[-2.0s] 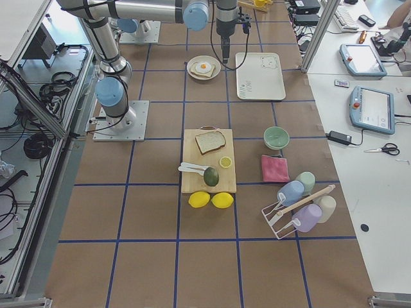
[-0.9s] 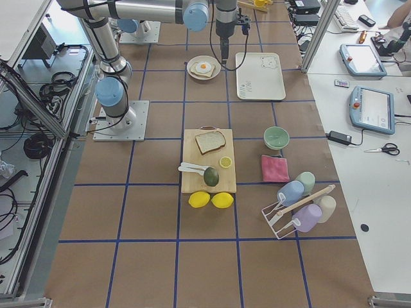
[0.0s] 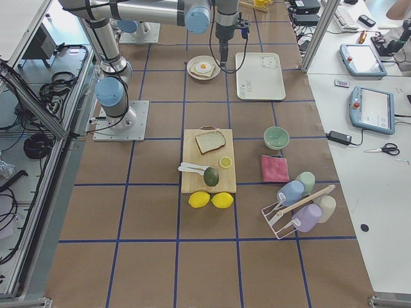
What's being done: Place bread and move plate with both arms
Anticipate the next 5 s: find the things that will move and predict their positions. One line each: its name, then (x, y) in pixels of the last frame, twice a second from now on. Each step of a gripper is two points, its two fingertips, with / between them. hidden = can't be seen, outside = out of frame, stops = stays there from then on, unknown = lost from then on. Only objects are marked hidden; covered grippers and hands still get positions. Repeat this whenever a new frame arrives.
robot's right gripper: (221, 53)/(222, 66) (219, 54)/(220, 67) (217, 56)/(218, 69) (218, 70)/(220, 83) (224, 100)/(227, 111) (223, 117)/(226, 126) (214, 124)/(217, 133) (213, 128)/(214, 137) (211, 131)/(212, 139) (212, 135)/(212, 136) (213, 132)/(213, 133)

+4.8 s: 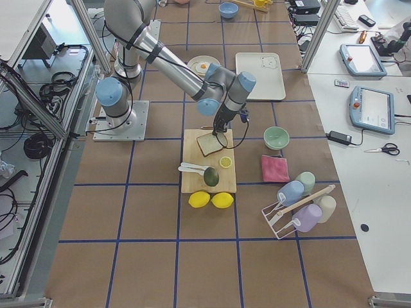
slice of bread: (212, 143) (214, 133) (215, 124) (211, 100) (203, 72) (200, 63) (200, 62) (202, 63) stops
robot's right gripper: (213, 134)/(213, 135) (214, 126)/(214, 127) (217, 115)/(217, 115) (215, 88)/(215, 89) (208, 63)/(208, 63) (203, 53)/(203, 53) (205, 53)/(205, 53) (207, 56)/(206, 57) (208, 56)/(207, 56) (213, 51)/(207, 57) (218, 45)/(212, 54)

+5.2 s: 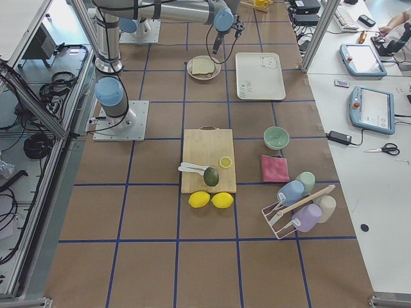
slice of bread: (203, 66) (203, 66) (203, 66) (203, 66) (203, 66) (203, 66) (204, 64) (205, 64) (208, 64) (211, 65) (214, 65)
round cream plate with egg toast: (204, 68) (204, 68) (204, 68) (204, 68) (204, 68) (204, 67) (204, 66) (205, 65) (208, 66) (211, 66) (214, 66)
robot's left gripper: outside (217, 4)/(218, 12) (213, 24)/(214, 32) (210, 37)/(211, 46) (210, 44)/(210, 53) (209, 48)/(209, 56) (206, 51)/(206, 58) (206, 55)/(206, 56) (206, 55)/(206, 56) (207, 54)/(207, 55) (212, 53)/(212, 53)
robot's right gripper: (219, 43)/(214, 53) (219, 48)/(220, 60) (221, 49)/(223, 61) (220, 46)/(223, 58) (222, 45)/(224, 57) (222, 44)/(224, 56) (222, 43)/(224, 55) (224, 46)/(226, 58) stops

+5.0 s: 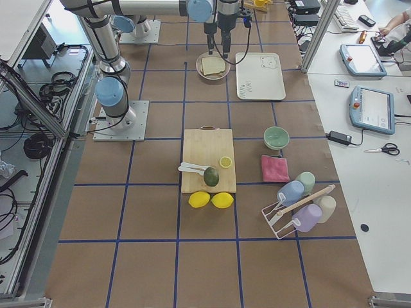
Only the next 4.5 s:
slice of bread: (213, 65) (224, 61) (239, 63) (254, 67) (260, 69) stops
round cream plate with egg toast: (213, 66) (224, 62) (238, 64) (253, 67) (259, 69) stops
robot's left gripper: (211, 53)/(211, 53) (221, 49)/(221, 49) (236, 50)/(237, 50) (252, 54)/(253, 54) (255, 58)/(255, 58) (255, 55)/(257, 58) (248, 38)/(251, 44) (233, 14)/(236, 21) outside/(225, 6) outside/(219, 1)

